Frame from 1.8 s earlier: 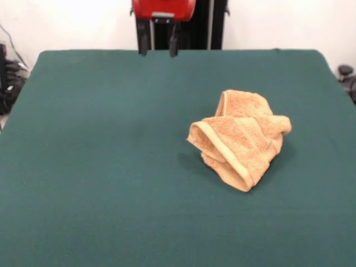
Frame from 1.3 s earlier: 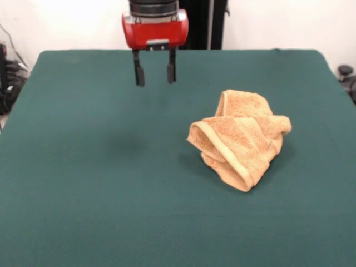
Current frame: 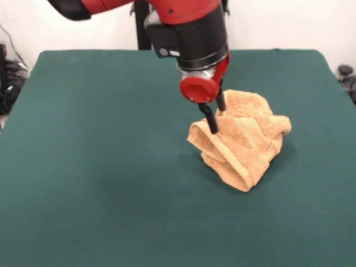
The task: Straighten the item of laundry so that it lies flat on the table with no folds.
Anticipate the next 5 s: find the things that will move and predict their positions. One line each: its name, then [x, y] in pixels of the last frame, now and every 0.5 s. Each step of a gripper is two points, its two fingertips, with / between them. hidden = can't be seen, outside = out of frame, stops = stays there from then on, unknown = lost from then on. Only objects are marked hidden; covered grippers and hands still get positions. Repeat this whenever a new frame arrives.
gripper: [225, 109]/[218, 126] [258, 119]/[254, 138] [298, 154]/[294, 176] [213, 136]/[204, 156] [155, 130]/[143, 147] [167, 129]/[156, 146] [189, 123]/[181, 140] [198, 122]/[191, 139] [222, 120]/[218, 137] [230, 119]/[227, 137] [219, 122]/[216, 140]

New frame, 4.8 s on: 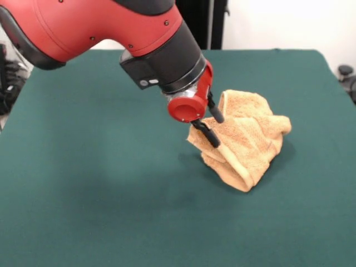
gripper: [225, 121]/[222, 139] [216, 123]/[212, 141] [206, 124]/[200, 142] [189, 128]/[182, 146] [184, 129]/[176, 147] [184, 130]/[176, 147] [187, 130]/[180, 148] [200, 131]/[193, 149] [203, 132]/[197, 149] [204, 134]/[199, 151] [201, 135]/[196, 152]

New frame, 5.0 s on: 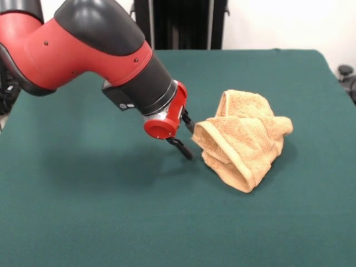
gripper: [200, 135]/[195, 152] [199, 134]/[194, 151] [203, 133]/[198, 150] [217, 132]/[212, 150] [217, 132]/[212, 150] [216, 132]/[212, 149] [208, 132]/[205, 148] [199, 132]/[196, 148] [202, 132]/[199, 148] [210, 133]/[210, 149] [210, 133]/[211, 147]

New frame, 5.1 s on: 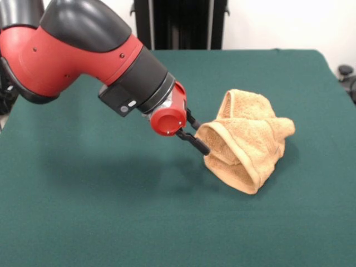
orange towel: [245, 139] [245, 139] [245, 139] [246, 140] [238, 139] [204, 127] [145, 105] [78, 87] [40, 68] [43, 74] [38, 99]
gripper: [210, 133]/[211, 147] [211, 133]/[213, 146] [212, 133]/[214, 145] [214, 139]/[214, 139] [213, 138]/[213, 138] [165, 110]/[165, 110] [82, 36]/[82, 36] outside outside outside outside

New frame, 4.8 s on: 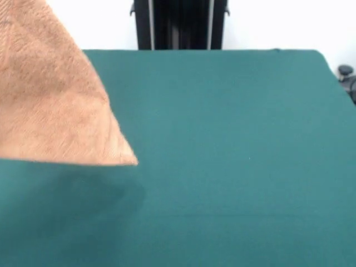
orange towel: [44, 90] [22, 120] hidden [6, 242] [21, 218] [26, 195] [28, 183] [34, 179] [47, 177] [60, 159] [67, 130]
gripper: outside outside outside outside outside outside [7, 111]/[7, 111] [44, 103]/[44, 103] [86, 100]/[86, 100] [96, 86]/[96, 86] [67, 26]/[67, 26]

